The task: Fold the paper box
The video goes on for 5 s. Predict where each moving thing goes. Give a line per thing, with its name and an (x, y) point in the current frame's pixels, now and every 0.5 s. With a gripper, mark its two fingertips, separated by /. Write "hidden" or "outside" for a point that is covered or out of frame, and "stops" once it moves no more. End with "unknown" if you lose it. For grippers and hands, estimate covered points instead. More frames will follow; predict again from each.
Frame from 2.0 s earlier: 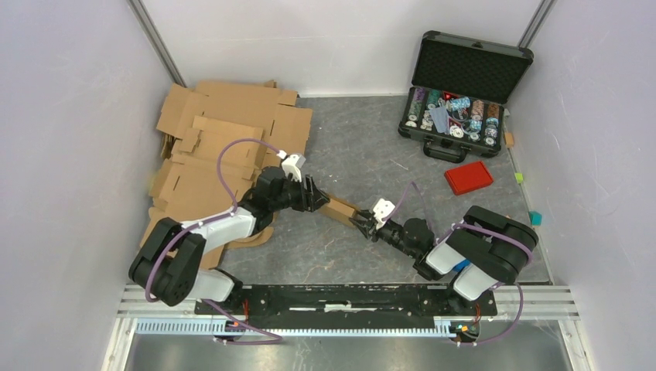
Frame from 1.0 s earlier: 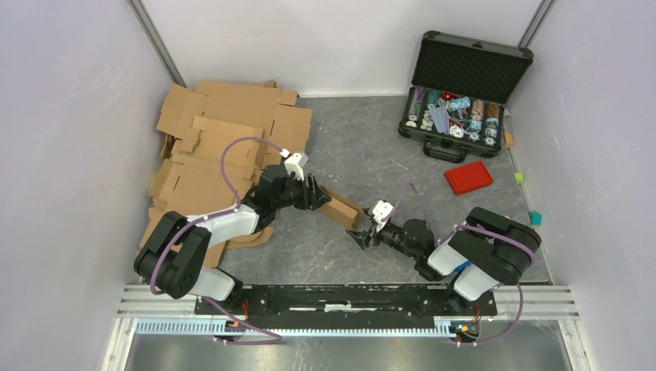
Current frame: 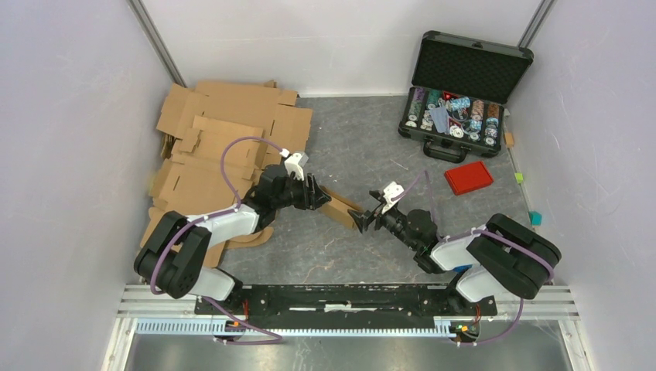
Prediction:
robot's right gripper: (349, 208)/(368, 191) (353, 207)/(372, 190) (354, 209)/(374, 193) (353, 209)/(373, 193) (339, 206)/(355, 186) (337, 221)/(350, 200) (337, 209)/(345, 195) (342, 212)/(345, 206) (344, 216)/(348, 209) (345, 224)/(348, 217) (345, 224)/(348, 217)

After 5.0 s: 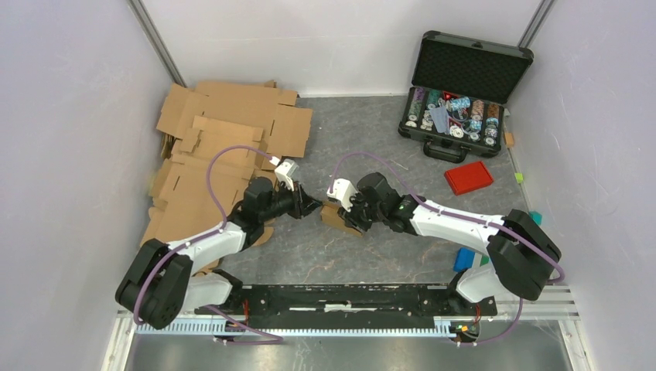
robot's right gripper: (346, 224)/(348, 217) (346, 223)/(349, 216) (345, 226)/(349, 217) (339, 224)/(344, 211) (334, 220)/(338, 210) (334, 216)/(338, 207) (333, 215)/(337, 207) (333, 216)/(339, 206) stops

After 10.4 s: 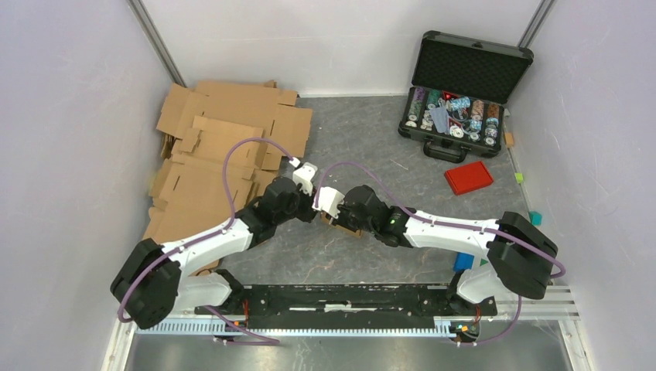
robot's left gripper: (318, 202)/(321, 204) (309, 197)/(319, 201) (319, 197)/(323, 199) (321, 200)/(321, 200) (318, 205)/(318, 205) (318, 203)/(319, 203) (321, 202)/(321, 202) (322, 202)/(322, 202) (316, 202)/(323, 206) (319, 189)/(325, 191) (322, 196)/(322, 196)

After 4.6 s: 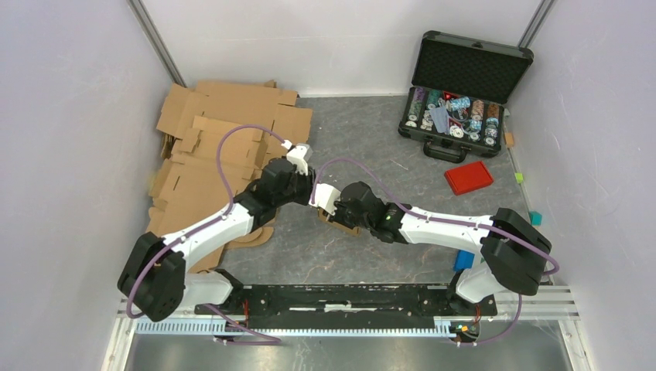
robot's left gripper: (320, 189)/(325, 191) (322, 197)/(322, 197) (322, 197)/(322, 197) (323, 197)/(323, 197) (324, 198)/(324, 198) (323, 199)/(323, 199) (323, 202)/(323, 202) (322, 208)/(322, 208) (312, 217)/(318, 217) (314, 213)/(322, 213) (321, 208)/(322, 208)

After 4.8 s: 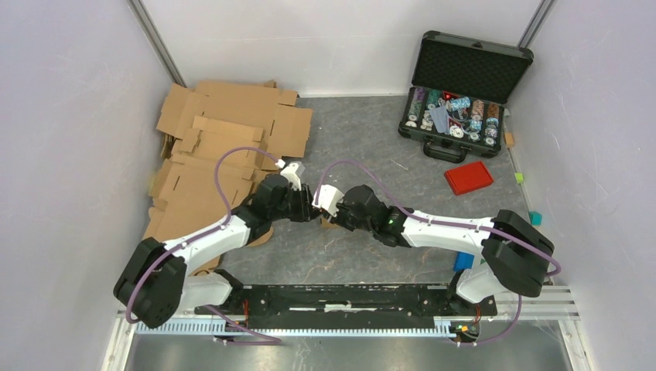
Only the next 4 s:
robot's left gripper: (317, 210)/(323, 210) (323, 207)/(323, 207) (323, 207)/(323, 207) (322, 208)/(322, 208) (322, 209)/(322, 209) (323, 209)/(323, 209) (323, 209)/(323, 209) (317, 211)/(324, 212) (314, 195)/(332, 202)
robot's right gripper: (333, 215)/(336, 208) (334, 220)/(340, 207) (348, 201)/(365, 182) (366, 209)/(390, 200) (361, 217)/(375, 216) (361, 219)/(370, 219) (361, 217)/(371, 217) (361, 216)/(365, 216) (359, 215)/(363, 215)

